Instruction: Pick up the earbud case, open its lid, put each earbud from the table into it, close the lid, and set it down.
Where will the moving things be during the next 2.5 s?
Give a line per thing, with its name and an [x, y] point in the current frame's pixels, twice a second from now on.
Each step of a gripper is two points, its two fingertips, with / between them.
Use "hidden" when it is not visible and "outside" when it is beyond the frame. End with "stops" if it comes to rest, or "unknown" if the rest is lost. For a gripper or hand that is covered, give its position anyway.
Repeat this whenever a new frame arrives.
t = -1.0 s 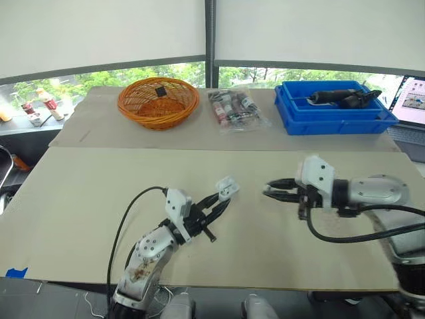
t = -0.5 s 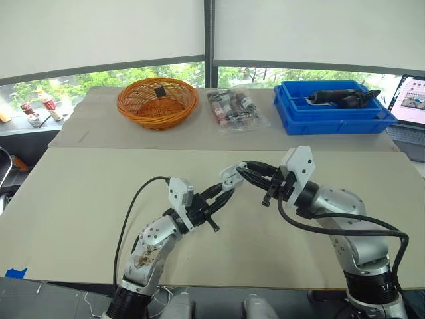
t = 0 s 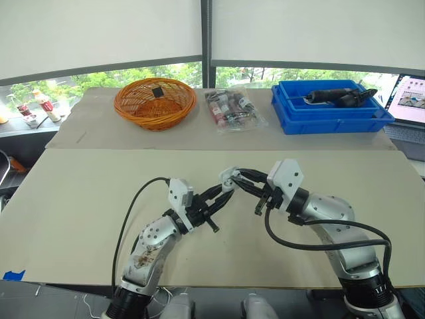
white earbud case: [230, 179] [230, 181] [230, 181] [237, 189] [243, 197] [249, 205]
left gripper: [226, 184]/[234, 190] [226, 186]/[234, 193] [226, 186]/[234, 193] [232, 193]/[239, 199] [238, 199]/[244, 205] [244, 205]/[249, 211]
right gripper: [236, 169]/[231, 178] [236, 171]/[232, 180] [246, 167]/[232, 196] [254, 182]/[245, 202] [262, 196]/[257, 208] [270, 211]/[269, 214]

